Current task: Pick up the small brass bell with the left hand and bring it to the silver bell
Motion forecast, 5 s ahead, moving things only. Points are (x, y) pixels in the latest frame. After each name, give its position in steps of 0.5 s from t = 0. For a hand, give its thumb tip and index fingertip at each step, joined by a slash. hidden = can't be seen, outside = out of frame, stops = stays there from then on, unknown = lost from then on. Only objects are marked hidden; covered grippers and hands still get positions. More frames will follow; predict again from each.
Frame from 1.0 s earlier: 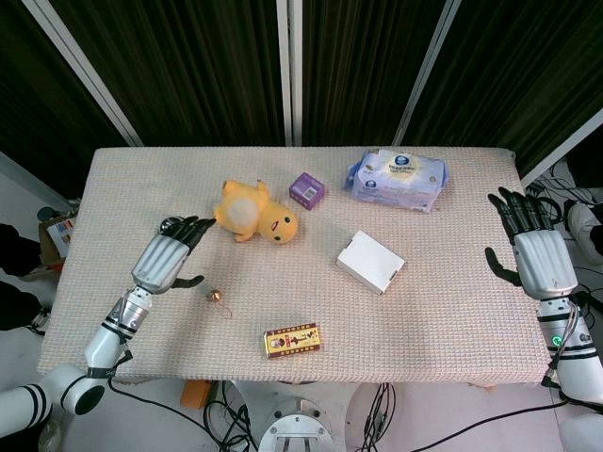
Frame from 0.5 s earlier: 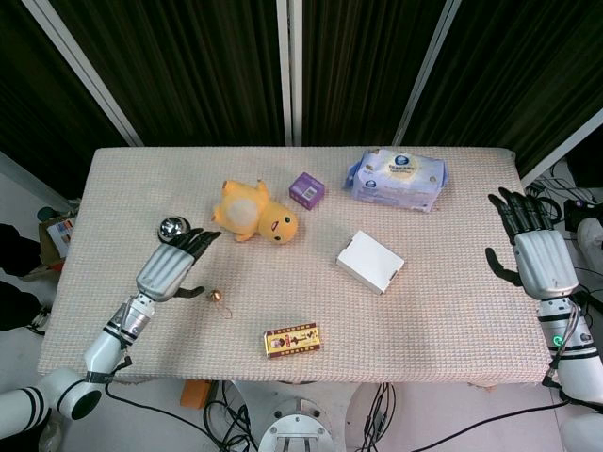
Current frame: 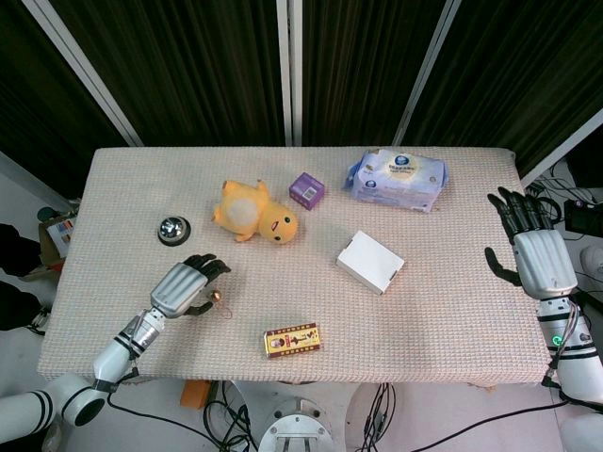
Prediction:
small brass bell: (215, 296) (216, 295) (216, 295) (215, 296) (215, 296) (215, 296) (215, 294) (214, 283) (208, 264) (205, 266) (203, 267)
left robot hand: (212, 303)/(230, 270) (214, 296)/(223, 280) (213, 295)/(219, 286) (213, 296)/(216, 289) (213, 296)/(216, 290) (213, 297)/(216, 291) (213, 295)/(216, 289) (212, 283)/(213, 278) (205, 264)/(206, 259) (201, 265)/(201, 260) (200, 267)/(201, 263)

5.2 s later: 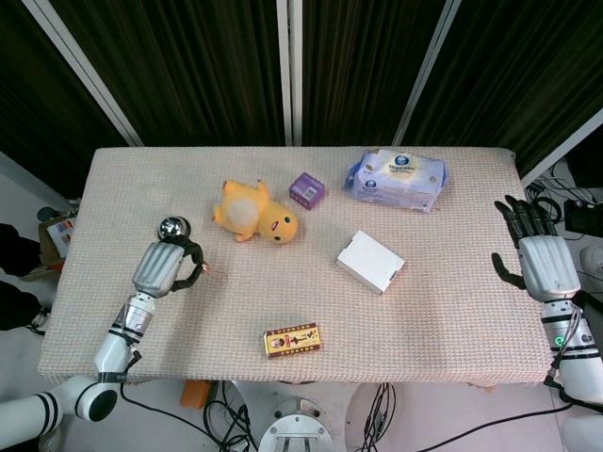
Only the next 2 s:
small brass bell: (203, 267) (212, 272) (211, 278) (213, 283) (213, 283)
left robot hand: (201, 268)/(202, 264) (207, 272)/(208, 268) (208, 277)/(209, 273) (210, 281)/(213, 276) (209, 281)/(218, 270)

